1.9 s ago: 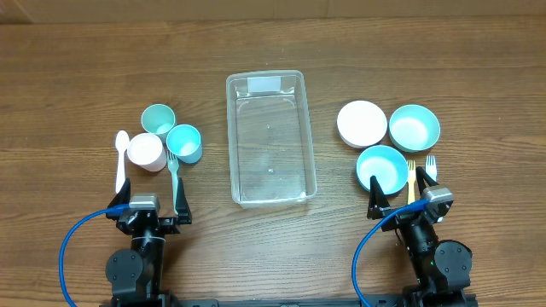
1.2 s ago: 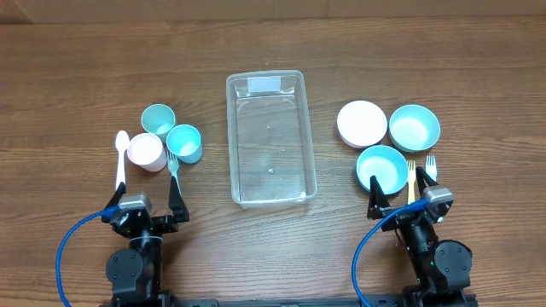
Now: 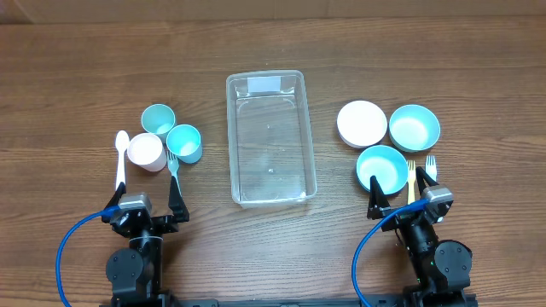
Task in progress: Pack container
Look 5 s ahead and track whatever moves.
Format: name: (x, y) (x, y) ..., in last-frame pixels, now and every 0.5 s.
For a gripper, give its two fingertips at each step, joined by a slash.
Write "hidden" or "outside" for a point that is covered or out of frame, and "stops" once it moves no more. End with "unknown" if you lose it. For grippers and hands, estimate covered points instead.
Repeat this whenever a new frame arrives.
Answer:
light blue bowl: (381, 170) (381, 170) (381, 170) (381, 170) (381, 170) (381, 170) (370, 159) (355, 145) (326, 130) (261, 113) (266, 113)
robot's right gripper: (374, 177)/(417, 170) (373, 178)/(416, 170) (395, 155)/(444, 154) (374, 157)/(420, 157) (387, 160)/(427, 173) (384, 171)/(411, 180) (398, 178)/(402, 179) (404, 172)/(404, 172) (352, 129)/(352, 129) (284, 110)/(284, 110) (291, 116)/(291, 116)

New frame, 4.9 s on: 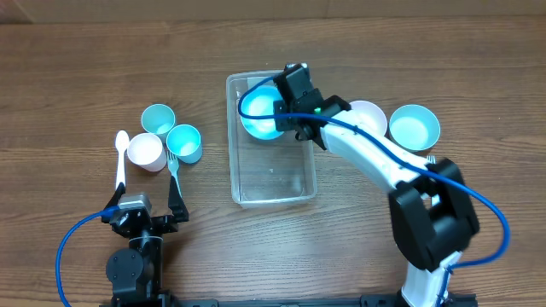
clear plastic container: (270, 138) (283, 138) (287, 137) (285, 138) (278, 140) stops
mint green bowl: (414, 128) (414, 128) (414, 128) (414, 128) hidden hidden (414, 128) (412, 129) (412, 128) (383, 121) (301, 116)
robot's right gripper: (291, 111)/(291, 111) (274, 115)/(302, 112) (362, 125)/(362, 125) (335, 167)/(335, 167) (339, 147)/(362, 150) (436, 129)/(462, 148) (428, 132)/(449, 147) (424, 143)/(433, 150) (427, 146)/(428, 146) (422, 114)/(422, 114) (299, 103)/(299, 103)

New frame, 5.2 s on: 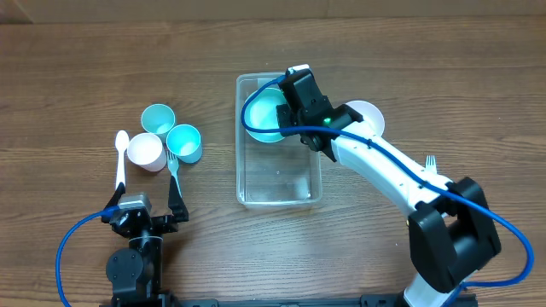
white bowl: (359, 124) (359, 124) (359, 124) (359, 124) (361, 119) (348, 100) (267, 104) (265, 111) (269, 115) (277, 115) (277, 115)
robot's right gripper: (293, 109)/(293, 109) (288, 105)/(288, 105) (278, 109)/(304, 104) (372, 110)/(393, 118) (372, 137)/(374, 138) (390, 97)/(390, 97) (295, 105)/(295, 105) (291, 108)/(291, 108) (281, 120)/(311, 116) (382, 130)/(424, 137) (409, 178)/(437, 189)

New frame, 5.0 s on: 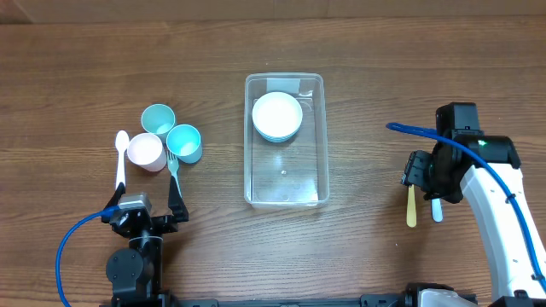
light blue cup: (184, 143) (184, 143) (184, 143) (184, 143) (184, 143) (184, 143) (184, 143) (182, 140) (202, 138) (258, 148) (272, 152)
robot's left gripper: (126, 184)/(172, 178) (126, 184)/(172, 178) (126, 184)/(172, 178) (125, 178)/(172, 174) (134, 137)/(182, 134) (195, 135)/(234, 144) (194, 142)/(213, 144) (196, 146)/(196, 146) (205, 114)/(205, 114) (293, 151)/(293, 151) (290, 160)/(290, 160)
robot's right gripper: (409, 178)/(437, 189) (394, 188)/(428, 196) (391, 148)/(430, 158) stops

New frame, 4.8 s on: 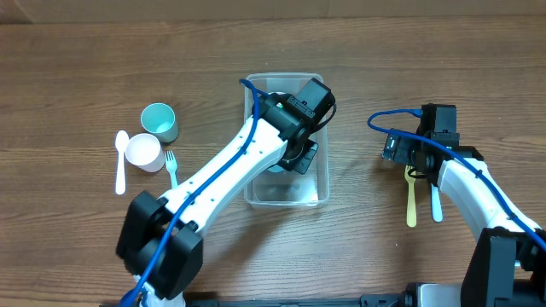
mint green cup: (159, 122) (159, 122) (159, 122) (159, 122) (159, 122) (166, 100) hidden (265, 148) stops
robot's left gripper: (288, 159)/(288, 159) (279, 153)/(285, 155) (237, 124)/(255, 126) (154, 108)/(175, 106) (173, 122)/(183, 122) (177, 110)/(177, 110) (260, 123)/(260, 123) (277, 147)/(277, 147) (227, 139)/(246, 142) (145, 153)/(162, 147) (151, 158)/(177, 151)

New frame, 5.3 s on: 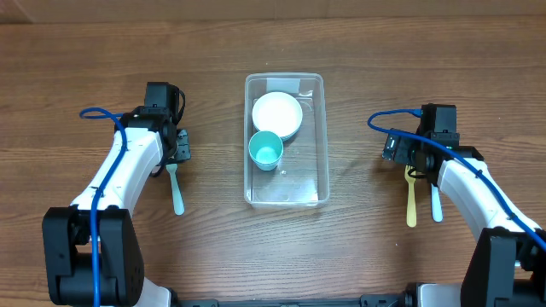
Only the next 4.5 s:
pale pink cup: (145, 152) hidden (233, 124) hidden hidden (266, 147) stops
robot's left gripper: (163, 155)/(170, 154) (159, 121)/(159, 121) (259, 128)/(259, 128) (276, 145)/(276, 145) (272, 144)/(272, 144) (259, 139)/(291, 149) (154, 113)/(202, 100) stops
robot's right gripper: (392, 144)/(431, 155) (392, 144)/(431, 155) (392, 144)/(431, 155) (392, 144)/(431, 155) (392, 144)/(431, 155) (392, 144)/(431, 155) (392, 144)/(431, 155) (393, 131)/(432, 142) (381, 147)/(419, 157) (389, 180)/(430, 191)

